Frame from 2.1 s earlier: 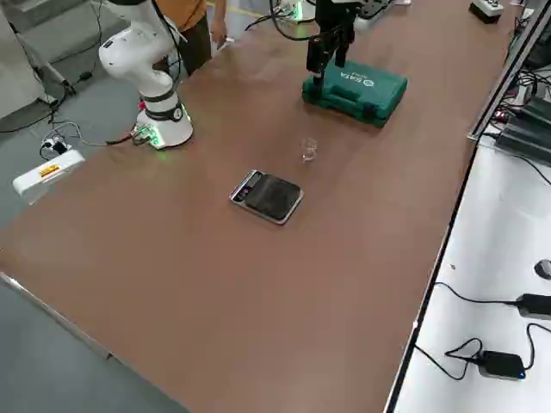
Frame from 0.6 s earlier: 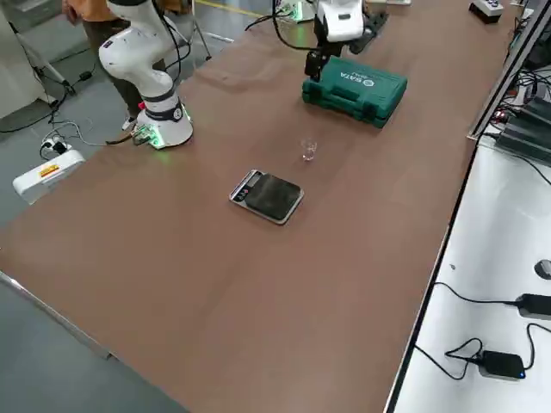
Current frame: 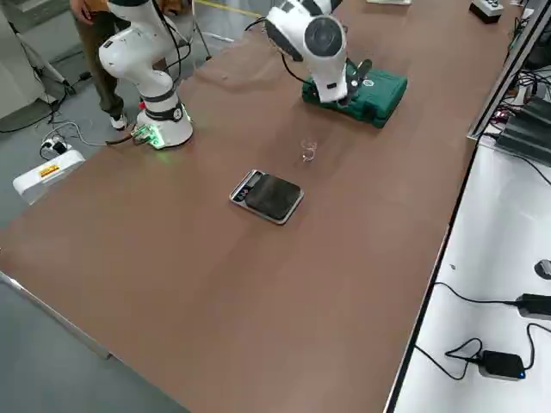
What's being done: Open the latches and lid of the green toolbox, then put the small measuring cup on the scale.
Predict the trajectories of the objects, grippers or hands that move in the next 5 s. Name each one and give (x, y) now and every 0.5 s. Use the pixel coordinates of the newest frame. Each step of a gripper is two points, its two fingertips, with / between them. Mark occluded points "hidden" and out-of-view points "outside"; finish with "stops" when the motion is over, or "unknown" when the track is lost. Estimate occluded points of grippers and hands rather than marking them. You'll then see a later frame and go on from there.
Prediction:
green toolbox: (355, 92) (355, 92) (355, 92) (355, 92) (355, 92) (355, 92) (356, 92) (358, 91) (360, 90) (362, 86) (364, 80)
robot's left gripper: outside outside (404, 12)/(404, 12) (405, 18)/(405, 18) (402, 20)/(402, 20) (402, 20)/(402, 20) (400, 22)/(400, 22) (395, 28)/(395, 28) (393, 24)/(393, 25) (392, 21)/(392, 21) (393, 18)/(393, 18)
robot's right gripper: (321, 94)/(337, 66) (330, 98)/(341, 71) (336, 107)/(345, 83) (336, 108)/(345, 87) (340, 104)/(348, 86) (342, 103)/(348, 90) (344, 101)/(346, 96) (349, 95)/(351, 90) (355, 81)/(357, 76) (360, 57)/(363, 51) (360, 42)/(365, 31)

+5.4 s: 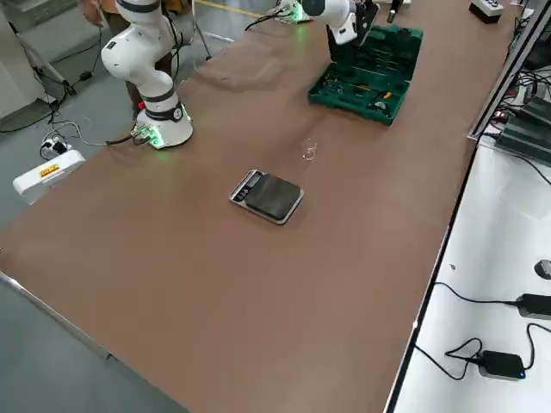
green toolbox: (366, 76) (367, 72) (368, 68) stops
robot's right gripper: (364, 27)/(371, 14) (365, 20)/(372, 6) (370, 15)/(378, 1) (371, 4)/outside (380, 8)/outside (397, 40)/(407, 11) (396, 67)/(403, 38) (365, 74)/(374, 46) (324, 66)/(338, 42) (304, 63)/(319, 44) (309, 75)/(322, 57)

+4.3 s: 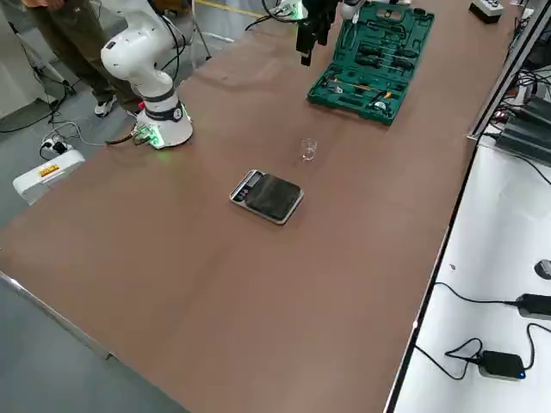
green toolbox: (371, 65) (370, 66) (370, 67) (369, 69) (368, 72) (366, 75) (365, 79) (364, 83) stops
robot's left gripper: (388, 13)/(388, 13) (390, 17)/(390, 17) (391, 21)/(391, 21) (391, 24)/(391, 24) (390, 29)/(390, 29) (388, 34)/(388, 34) (388, 37)/(388, 37) (388, 37)/(388, 37) (391, 37)/(391, 37) (403, 15)/(404, 15) outside
robot's right gripper: (306, 63)/(322, 44) (304, 67)/(318, 49) (314, 94)/(325, 77) (311, 123)/(324, 107) (310, 139)/(323, 124) (309, 144)/(320, 132) (309, 144)/(318, 135) (311, 143)/(315, 139) stops

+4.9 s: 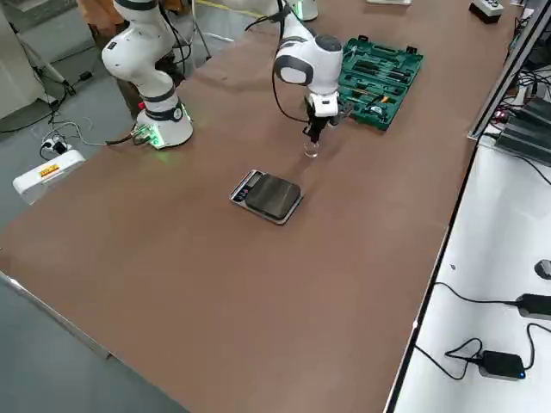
small clear measuring cup: (312, 146) (301, 152) (289, 160) (276, 179) (274, 184) stops
robot's right gripper: (314, 141)/(315, 140) (309, 139)/(310, 138) (289, 155)/(290, 154) (275, 174)/(276, 173) (276, 175)/(276, 173) (275, 175)/(276, 174) (276, 177)/(277, 175) (274, 180)/(278, 172) (275, 172)/(281, 163) (294, 132)/(305, 114) (310, 72)/(325, 52)

